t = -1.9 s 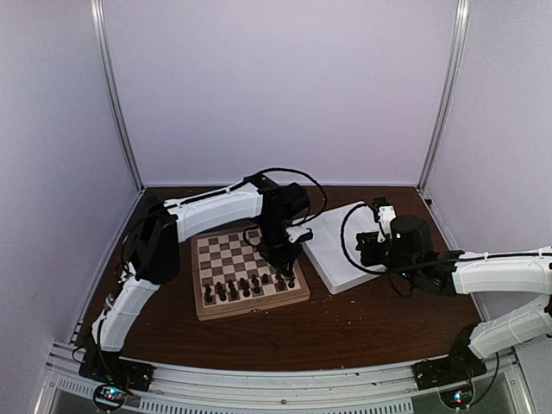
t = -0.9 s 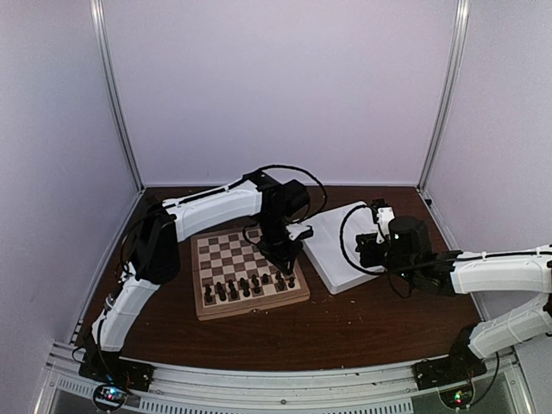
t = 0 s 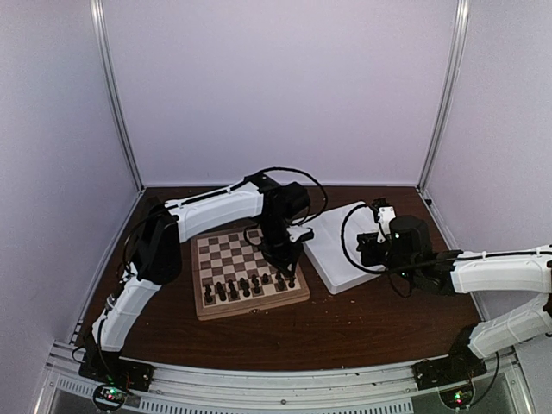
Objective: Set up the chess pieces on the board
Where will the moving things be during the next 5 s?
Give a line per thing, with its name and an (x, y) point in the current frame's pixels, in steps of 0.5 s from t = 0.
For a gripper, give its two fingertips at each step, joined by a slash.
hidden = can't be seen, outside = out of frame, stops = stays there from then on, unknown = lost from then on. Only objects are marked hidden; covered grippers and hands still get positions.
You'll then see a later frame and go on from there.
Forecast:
dark chess piece: (360, 248) (360, 248) (360, 248) (360, 248) (360, 248) (354, 250) (331, 244) (312, 233) (309, 230) (309, 228) (305, 232)
robot's left gripper: (286, 274)/(292, 277) (287, 272)/(292, 275) (286, 272)/(291, 275) (284, 273)/(291, 277) (286, 269)/(295, 273) (285, 261)/(295, 266) (277, 233)/(287, 238) (295, 231)/(303, 236) (304, 225)/(310, 229) stops
robot's right gripper: (359, 237)/(361, 237) (359, 237)/(361, 237) (359, 237)/(361, 237) (359, 237)/(362, 237) (359, 238)/(362, 238) (353, 241)/(355, 241) (330, 236)/(331, 235) (311, 223)/(312, 222) (308, 221)/(309, 221) (306, 215)/(307, 215) (304, 215)/(309, 214)

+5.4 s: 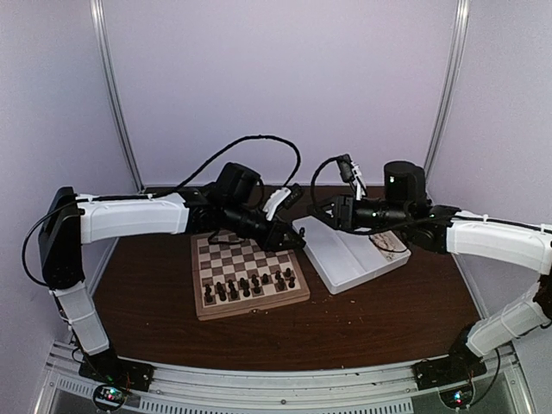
dark chess piece: (302, 235) (299, 237) (298, 241) (298, 244) (298, 245) (298, 252) (292, 257) (275, 270) hidden hidden hidden
robot's left gripper: (301, 242)/(303, 245) (298, 246)/(299, 249) (294, 250)/(296, 254) (294, 249)/(296, 253) (293, 250)/(295, 254) (286, 242)/(293, 257) (219, 224)/(237, 238) (168, 231)/(192, 238) (151, 231)/(178, 238) (144, 229)/(178, 238) (141, 229)/(176, 238)
robot's right gripper: (307, 210)/(315, 209) (320, 231)/(327, 230) (306, 236)/(315, 241) (293, 236)/(302, 242) (294, 244)/(297, 246) (297, 248)/(299, 250) (304, 257)/(306, 257) (273, 264)/(276, 263) (269, 278)/(272, 277) (269, 281)/(271, 279) (268, 284)/(270, 282)

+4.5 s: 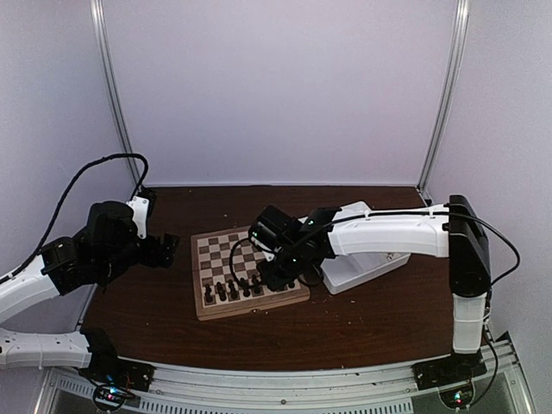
robot's left gripper: (144, 229)/(178, 238) (141, 229)/(176, 238) (140, 229)/(175, 238) (141, 229)/(175, 238) (141, 229)/(175, 238) (142, 230)/(176, 239) (146, 230)/(180, 240) (149, 228)/(183, 236) (138, 233)/(171, 237) (125, 229)/(156, 231) (120, 239)/(150, 241)
robot's right gripper: (269, 281)/(271, 279) (268, 284)/(270, 282) (266, 284)/(269, 283) (265, 285)/(271, 282) (265, 282)/(271, 279) (272, 266)/(282, 260) (332, 213)/(367, 205) (379, 218)/(412, 219) (393, 213)/(423, 209) (405, 217)/(436, 214) (410, 226)/(440, 226)

